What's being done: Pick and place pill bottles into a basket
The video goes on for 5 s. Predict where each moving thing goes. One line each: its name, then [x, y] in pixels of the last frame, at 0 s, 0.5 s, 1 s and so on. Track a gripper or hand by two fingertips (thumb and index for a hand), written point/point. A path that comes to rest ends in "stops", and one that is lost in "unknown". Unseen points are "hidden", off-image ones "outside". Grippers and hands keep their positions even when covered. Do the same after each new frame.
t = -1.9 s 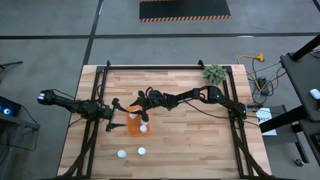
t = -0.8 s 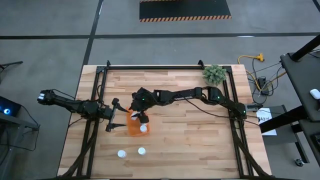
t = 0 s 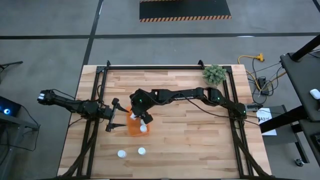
robot's right gripper: [134, 117]/[131, 111] [136, 116]/[132, 110] [133, 116]/[130, 110] [135, 118]/[131, 113] [137, 118]/[134, 112] [140, 116]/[137, 110] [140, 113]/[137, 107] [139, 106]/[136, 99] [165, 89]/[164, 81] [186, 93]/[186, 86] [193, 98]/[194, 92]

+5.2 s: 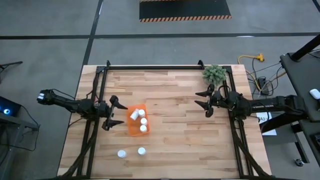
robot's left gripper: [129, 109]/[126, 121] [129, 103]/[130, 114] [133, 105]/[135, 115] [132, 109]/[137, 118] [130, 112]/[136, 120] [129, 111]/[136, 118] [129, 112]/[136, 120] [130, 114]/[135, 119] stops

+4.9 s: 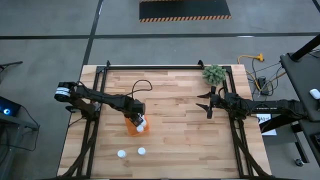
white pill bottle: [143, 123] [144, 124] [147, 129] stops
robot's left gripper: [133, 114]/[135, 117] [135, 114]/[137, 117] [153, 113]/[155, 115] [160, 110]/[162, 112] [160, 105]/[162, 107] [159, 104]/[161, 107] [156, 102]/[163, 109] [154, 103]/[161, 111] [145, 100]/[154, 106] [139, 103]/[149, 108] [140, 108]/[150, 113]

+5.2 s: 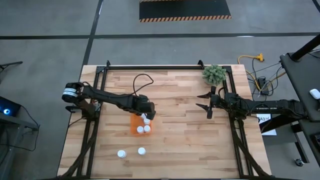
white pill bottle: [145, 114] [146, 115] [146, 115] [147, 115] [147, 115] hidden hidden hidden hidden [156, 108] [159, 110]
robot's left gripper: [140, 109]/[150, 113] [139, 113]/[149, 118] [141, 114]/[151, 119] [142, 113]/[151, 118] [142, 113]/[151, 118] [143, 114]/[148, 117] [146, 114]/[150, 116] [144, 113]/[148, 115] [145, 112]/[148, 115] [156, 108]/[158, 112] [167, 111]/[169, 116]

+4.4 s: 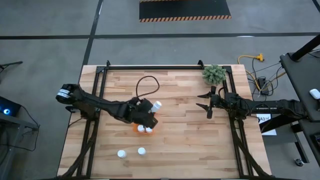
white pill bottle: [155, 107] [159, 110] [162, 112] [164, 108] [164, 105] [164, 105] [165, 105] [166, 105] [166, 98] [156, 103] [150, 111]
robot's left gripper: [151, 107]/[154, 111] [167, 111]/[168, 116] [163, 110]/[163, 115] [164, 105]/[164, 110] [164, 104]/[163, 109] [164, 104]/[163, 109] [165, 104]/[164, 109] [165, 104]/[164, 110] [156, 104]/[155, 113] [145, 96]/[144, 107] [144, 97]/[143, 107]
robot's right gripper: [196, 103]/[197, 97] [195, 103]/[197, 97] [198, 99]/[198, 94] [191, 96]/[191, 90] [172, 98]/[171, 91] [172, 106]/[170, 98] [162, 107]/[160, 100] [160, 107]/[159, 102] [160, 102]/[159, 97] [150, 107]/[150, 102] [145, 114]/[144, 109]

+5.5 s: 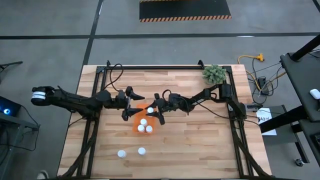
teal container: hidden hidden [45, 125] [51, 92] [76, 53] [92, 42] hidden hidden hidden hidden hidden
human hand: outside outside [41, 118]/[47, 122] [47, 85]/[52, 88] [72, 51]/[76, 55] [88, 28]/[91, 32] outside outside outside outside outside
robot's left gripper: [145, 97]/[144, 108] [145, 98]/[144, 108] [145, 98]/[144, 108] [145, 98]/[144, 108] [145, 99]/[144, 109] [147, 96]/[148, 104] [146, 93]/[149, 99] [149, 94]/[154, 99] [149, 95]/[155, 99] [149, 100]/[156, 103] [149, 102]/[156, 106]
robot's right gripper: [145, 114]/[145, 109] [146, 113]/[146, 109] [146, 112]/[146, 106] [146, 113]/[146, 105] [146, 112]/[146, 104] [155, 108]/[155, 102] [172, 102]/[172, 99] [183, 103]/[183, 103] [191, 101]/[191, 101] [197, 101]/[197, 101] [201, 100]/[201, 100]

